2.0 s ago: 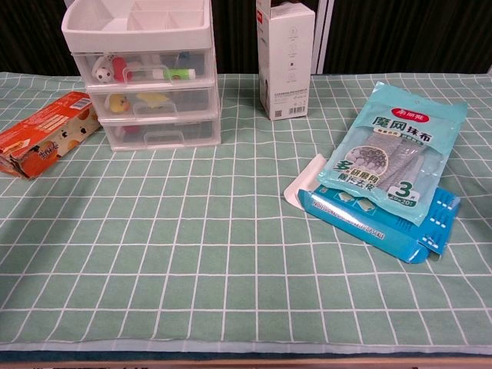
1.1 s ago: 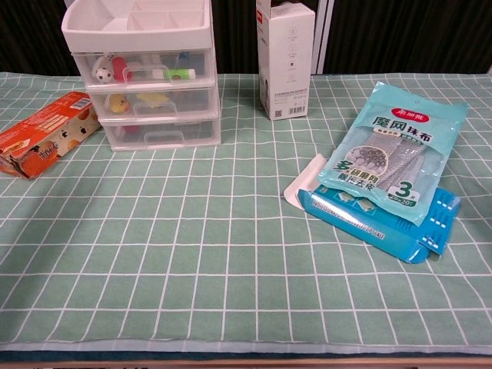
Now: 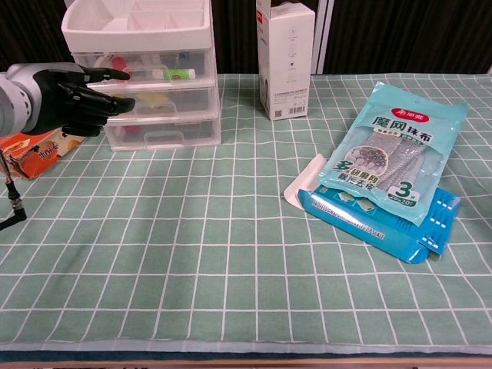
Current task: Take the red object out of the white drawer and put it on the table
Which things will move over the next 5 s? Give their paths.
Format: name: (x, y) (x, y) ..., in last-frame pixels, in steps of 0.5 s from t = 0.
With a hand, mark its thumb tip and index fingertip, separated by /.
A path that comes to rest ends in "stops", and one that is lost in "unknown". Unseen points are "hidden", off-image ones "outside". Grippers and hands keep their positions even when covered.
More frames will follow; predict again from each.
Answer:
small red cap: (121, 69) (121, 69) (121, 69) (126, 69) (128, 73) (132, 81) (132, 81) (132, 81) (133, 84) (135, 91) (138, 98)
clear plastic drawer: (147, 62) (147, 62) (147, 62) (151, 59) (154, 63) (157, 70) (157, 70) (157, 70) (158, 72) (160, 78) (163, 84)
white drawer cabinet: (148, 68) (148, 68) (148, 68) (151, 66) (153, 68) (158, 71) stops
black and silver robot hand: (133, 102)/(128, 77) (156, 94)/(150, 75) (170, 94)/(167, 81) (182, 94)/(175, 80) (184, 101)/(179, 85) (185, 110)/(186, 93) (170, 115)/(180, 83) (126, 73)/(140, 35) (123, 86)/(137, 59) (124, 95)/(141, 76) (130, 103)/(148, 85)

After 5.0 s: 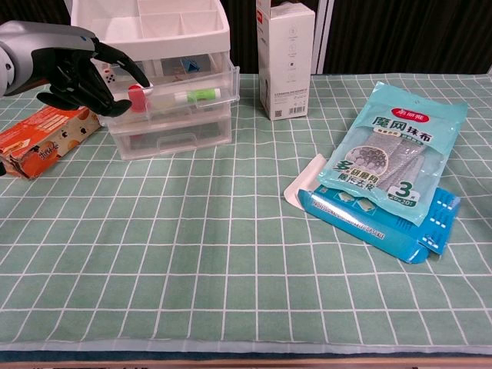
small red cap: (138, 98) (137, 97) (143, 105) (148, 113) (149, 115) (149, 115) (149, 115) (149, 115) (151, 118) stops
clear plastic drawer: (163, 84) (161, 81) (167, 87) (170, 91) (171, 92) stops
black and silver robot hand: (130, 103)/(148, 85) (131, 110)/(148, 94) (138, 111)/(156, 96) (141, 101)/(161, 85) (134, 83)/(157, 50) (125, 81)/(153, 58) (134, 97)/(161, 76) (133, 106)/(160, 87) (137, 115)/(162, 99) (139, 115)/(162, 101) (137, 117)/(157, 104)

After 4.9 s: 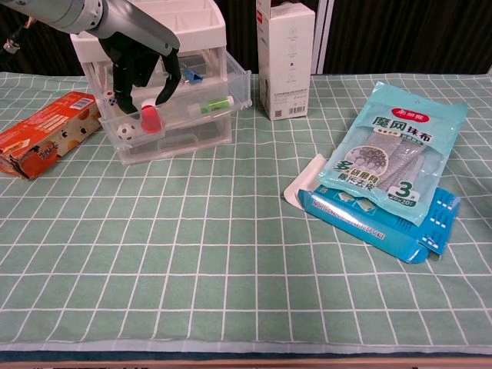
small red cap: (151, 119) (151, 121) (151, 123) (150, 123) (154, 98) (152, 61) (126, 110) (101, 188) (86, 242) (86, 258) (91, 264)
black and silver robot hand: (137, 116)/(157, 104) (136, 121)/(157, 107) (142, 122)/(155, 109) (141, 121)/(154, 109) (144, 95)/(157, 83) (141, 58)/(155, 43) (109, 108)/(129, 91) (83, 187)/(105, 172) (70, 242)/(90, 229) (64, 249)/(95, 229) (42, 212)/(87, 157)

